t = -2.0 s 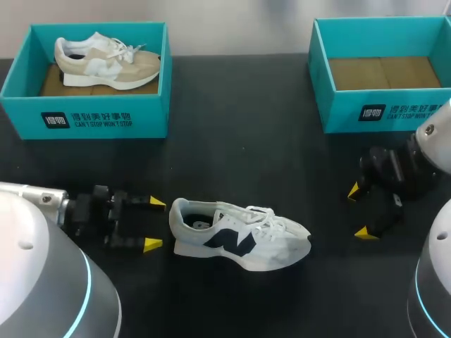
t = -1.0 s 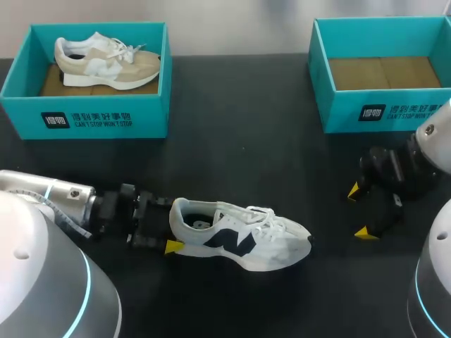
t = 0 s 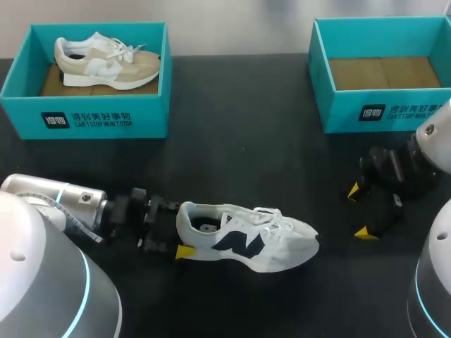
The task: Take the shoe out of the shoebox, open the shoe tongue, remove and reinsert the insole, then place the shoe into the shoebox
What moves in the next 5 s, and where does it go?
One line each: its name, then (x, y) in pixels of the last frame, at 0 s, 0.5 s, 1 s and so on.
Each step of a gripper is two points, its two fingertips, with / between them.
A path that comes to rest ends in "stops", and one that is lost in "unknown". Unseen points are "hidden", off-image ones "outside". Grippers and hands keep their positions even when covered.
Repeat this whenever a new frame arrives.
white sneaker with black logo: (247, 237) (247, 237) (247, 238) (248, 238) (246, 237) (242, 235) (239, 234) stops
black insole with blue edge: (247, 239) (247, 239) (247, 239) (247, 239) (246, 239) (241, 237) (238, 235) stops
robot's left gripper: (199, 222)/(194, 253) (198, 220)/(195, 251) (202, 221)/(199, 252) (208, 223)/(207, 255) (209, 224)/(210, 254) (203, 221)/(203, 251) stops
robot's right gripper: (358, 239)/(352, 205) (358, 239)/(352, 205) (358, 239)/(352, 205) (358, 239)/(352, 205) (358, 239)/(352, 205) (358, 239)/(352, 205) (358, 239)/(352, 205) (358, 239)/(352, 205) (346, 225)/(341, 193) (318, 211)/(328, 182) (311, 207)/(327, 179)

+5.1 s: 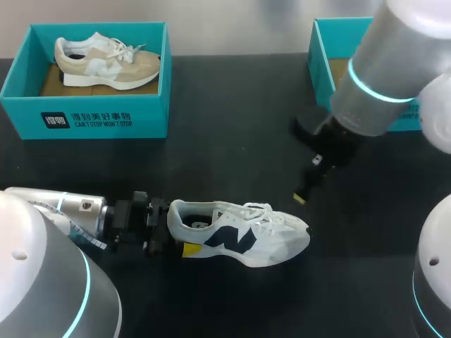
robot's right gripper: (302, 204)/(322, 179) (269, 200)/(298, 176) (264, 199)/(293, 176) (253, 209)/(285, 188) (251, 215)/(287, 196) (241, 210)/(281, 197) (217, 212)/(258, 201) (205, 210)/(246, 200) (200, 221)/(239, 209) (203, 224)/(239, 208) (215, 218)/(247, 201)

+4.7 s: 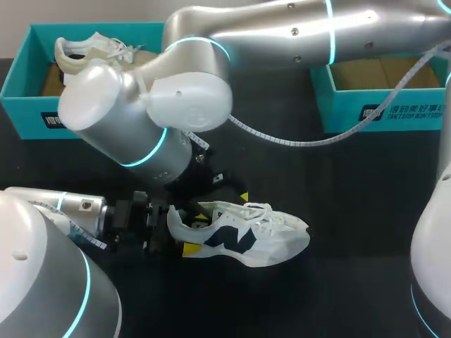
robot's right gripper: (209, 220)/(244, 204) (216, 222)/(248, 203) (223, 226)/(253, 206) (234, 218)/(267, 200) (229, 232)/(264, 214) (234, 225)/(271, 210) (251, 220)/(271, 217) (262, 219)/(264, 219) (279, 218)/(280, 218) (283, 220)/(284, 220) (298, 222)/(299, 222)

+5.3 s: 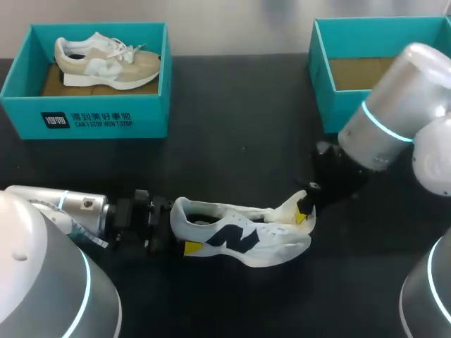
robot's right gripper: (298, 225)/(299, 225) (301, 225)/(311, 229) (308, 214)/(330, 223) (318, 188)/(344, 188) (305, 168)/(311, 164) (276, 160)/(276, 160) (258, 154)/(258, 154) (226, 175)/(226, 175) (217, 178)/(217, 178) (192, 202)/(192, 202) (189, 207)/(189, 207)

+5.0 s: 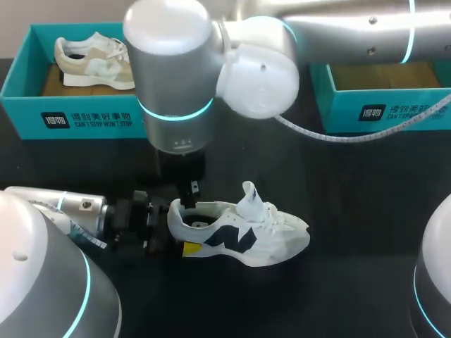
robot's right gripper: (189, 207)/(189, 207) (195, 219)/(195, 219) (201, 226)/(201, 226) (214, 230)/(214, 230) (230, 227)/(230, 227) (235, 233)/(238, 220) (233, 240)/(235, 226) (232, 244)/(235, 232) (232, 249)/(234, 242) (232, 246)/(232, 245) (235, 240)/(235, 239)

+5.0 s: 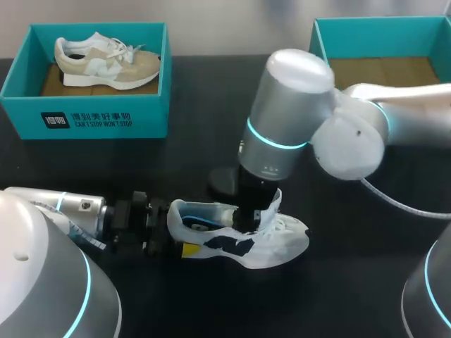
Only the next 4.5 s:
black insole with blue edge: (237, 234) (237, 228) (232, 222) (217, 219) (209, 216) stops
robot's right gripper: (235, 240)/(235, 239) (241, 229)/(241, 228) (234, 221)/(233, 220) (214, 216)/(214, 215) (204, 215)/(200, 208) (211, 211)/(206, 198) (212, 216)/(208, 189) (200, 216)/(201, 197) (197, 224)/(200, 200) (198, 224)/(199, 208)

